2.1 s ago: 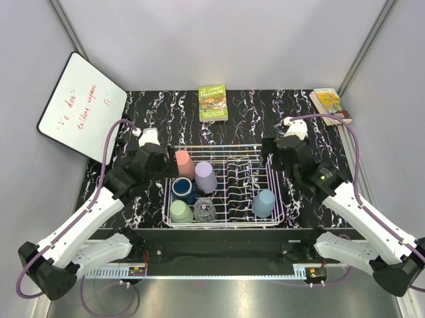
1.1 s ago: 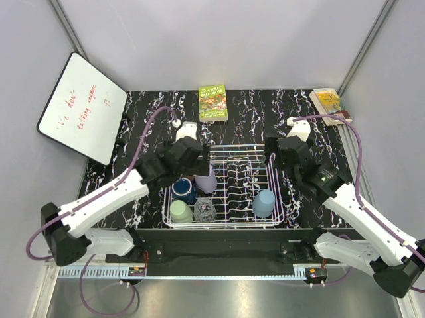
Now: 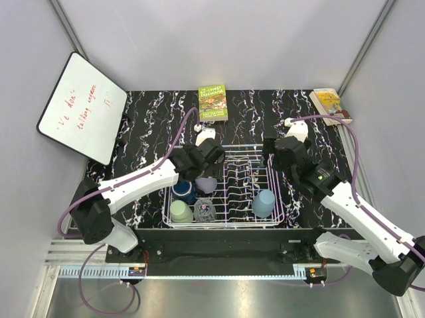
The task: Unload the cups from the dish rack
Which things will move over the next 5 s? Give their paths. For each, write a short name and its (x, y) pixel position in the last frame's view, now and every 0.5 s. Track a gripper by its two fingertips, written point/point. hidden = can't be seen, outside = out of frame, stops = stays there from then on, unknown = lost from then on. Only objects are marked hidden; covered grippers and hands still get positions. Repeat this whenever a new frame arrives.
lavender plastic cup: (205, 177) (207, 177) (208, 172) (210, 162) (212, 150) (226, 145) (235, 145) (234, 144) (249, 140) (269, 121) (282, 97)
robot's left gripper: (194, 167)/(217, 170) (199, 168)/(215, 170) (199, 168)/(215, 170) (201, 145)/(219, 147) (194, 143)/(208, 143) (213, 133)/(219, 135) (220, 136)/(222, 138) (221, 137)/(221, 139) (221, 137)/(226, 138) (194, 136)/(208, 132) (169, 148)/(189, 141)
robot's right gripper: (264, 154)/(290, 155) (264, 155)/(289, 156) (265, 155)/(290, 157) (267, 153)/(292, 155) (270, 148)/(294, 151) (255, 149)/(273, 149) (246, 147)/(261, 145) (237, 143)/(237, 143) (243, 144)/(243, 144) (276, 114)/(276, 114) (279, 92)/(279, 92)

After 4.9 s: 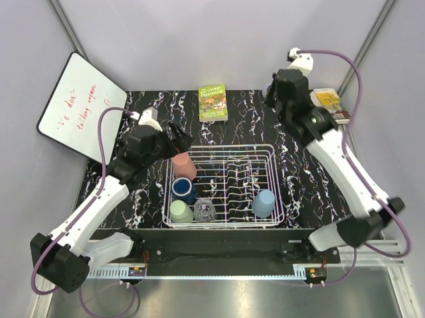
lavender plastic cup: (279, 93) (290, 107) (285, 127) (285, 133) stops
salmon pink plastic cup: (185, 165) (185, 165) (185, 165) (185, 165) (185, 165) (185, 165) (186, 166) (188, 167) (195, 161) (212, 149) (225, 145)
robot's left gripper: (174, 145)/(193, 138) (164, 152)/(185, 145) (165, 157)/(186, 150) (165, 159)/(186, 151) (166, 156)/(187, 149) (166, 150)/(188, 144) (168, 154)/(190, 150) (180, 159)/(194, 158) (175, 152)/(191, 150) (193, 134)/(203, 133) (211, 136)/(213, 137)
robot's right gripper: (272, 89)/(272, 89) (284, 102)/(284, 102) (279, 122)/(279, 122) (278, 130)/(278, 130) (272, 125)/(283, 129) (267, 103)/(287, 113) (255, 141)/(277, 148) (257, 150)/(277, 157) (257, 151)/(277, 157) (246, 153)/(260, 156) (242, 152)/(250, 150)

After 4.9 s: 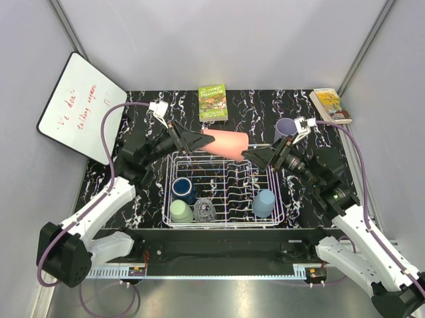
salmon pink plastic cup: (225, 144) (226, 146) (235, 152) (264, 121) (293, 108) (290, 116) (287, 125) stops
robot's left gripper: (210, 136)/(213, 137) (212, 139)/(213, 140) (212, 142)/(215, 142) (195, 141)/(206, 136) (180, 155)/(194, 146) (179, 161)/(194, 152) (179, 162)/(195, 153) (180, 163)/(195, 154) (173, 160)/(191, 153) (196, 172)/(218, 174) (235, 184)/(256, 195)
robot's right gripper: (243, 152)/(251, 150) (230, 146)/(233, 146) (237, 151)/(237, 151) (275, 106)/(275, 106) (288, 100)/(288, 100) (284, 106)/(284, 106) (282, 116)/(282, 116) (277, 116)/(284, 118) (267, 102)/(286, 111) (255, 148)/(270, 152) (264, 148)/(278, 151)

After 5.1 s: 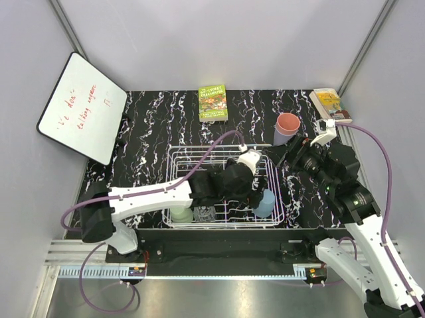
light blue plastic cup: (264, 203) (264, 203) (263, 202) (254, 190) (206, 150) (216, 150) (225, 155) (228, 156) (240, 156) (256, 143) (281, 108)
robot's left gripper: (241, 184)/(262, 196) (254, 190)/(275, 204) (260, 196)/(270, 204) (255, 181)/(270, 191) (195, 148)/(210, 149) (210, 148)/(215, 150) (219, 152)/(218, 154) (223, 155)/(223, 157) (234, 159)/(235, 161) (225, 159)/(231, 160) (208, 166)/(222, 162)
robot's right gripper: (264, 148)/(279, 151) (266, 148)/(281, 150) (266, 147)/(281, 149) (275, 134)/(292, 136) (272, 138)/(288, 140) (254, 145)/(262, 146) (249, 147)/(252, 148) (242, 145)/(243, 146) (233, 153)/(233, 153) (251, 135)/(253, 135) (274, 97)/(277, 98)

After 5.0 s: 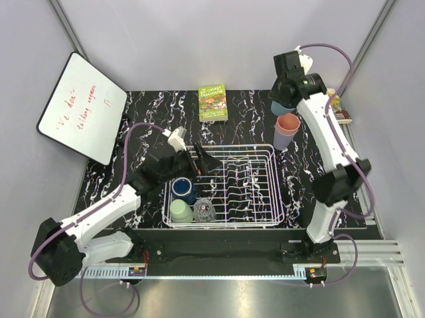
light blue plastic cup: (284, 105) (292, 106) (290, 116) (288, 124) (287, 126) hidden (287, 126) stops
pale green plastic cup: (181, 212) (181, 212) (181, 212) (181, 212) (181, 212) (181, 212) (181, 212) (181, 212) (184, 209) (190, 188) (206, 149)
robot's left gripper: (207, 166)/(222, 163) (202, 170)/(218, 166) (202, 172)/(218, 167) (202, 172)/(219, 168) (199, 172)/(216, 168) (176, 174)/(197, 171) (168, 202)/(192, 200) (168, 209)/(192, 206) (173, 209)/(189, 207) (176, 179)/(194, 178) (191, 144)/(204, 143)
robot's right gripper: (275, 97)/(278, 99) (286, 98)/(289, 99) (284, 109)/(286, 110) (279, 114)/(284, 115) (275, 107)/(283, 111) (246, 126)/(260, 132) (234, 150)/(247, 152) (235, 154)/(248, 156) (237, 156)/(248, 158) (241, 154)/(253, 155) (246, 149)/(259, 150)

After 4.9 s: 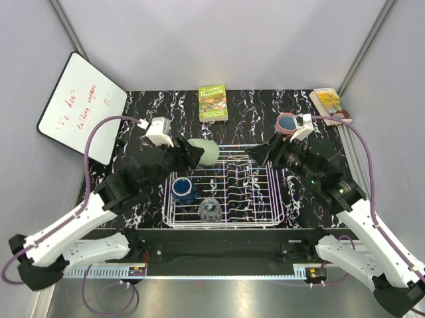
pale green plastic cup: (202, 152) (235, 135) (239, 133) (241, 137) (248, 144) (269, 143) (290, 114) (296, 99) (292, 112) (288, 122) (289, 121)
robot's left gripper: (188, 149)/(203, 149) (224, 132)/(227, 129) (229, 129)/(226, 129) (232, 136)/(231, 136) (235, 143)/(233, 143) (224, 138)/(231, 136) (197, 159)/(212, 153) (193, 161)/(208, 155) (194, 164)/(210, 158) stops
robot's right gripper: (246, 150)/(259, 150) (246, 148)/(257, 147) (244, 145)/(256, 145) (241, 143)/(252, 142) (243, 140)/(243, 140) (264, 141)/(264, 141) (286, 106)/(286, 106) (292, 90)/(292, 90) (287, 107)/(287, 107) (282, 115)/(283, 115) (280, 104)/(288, 108)

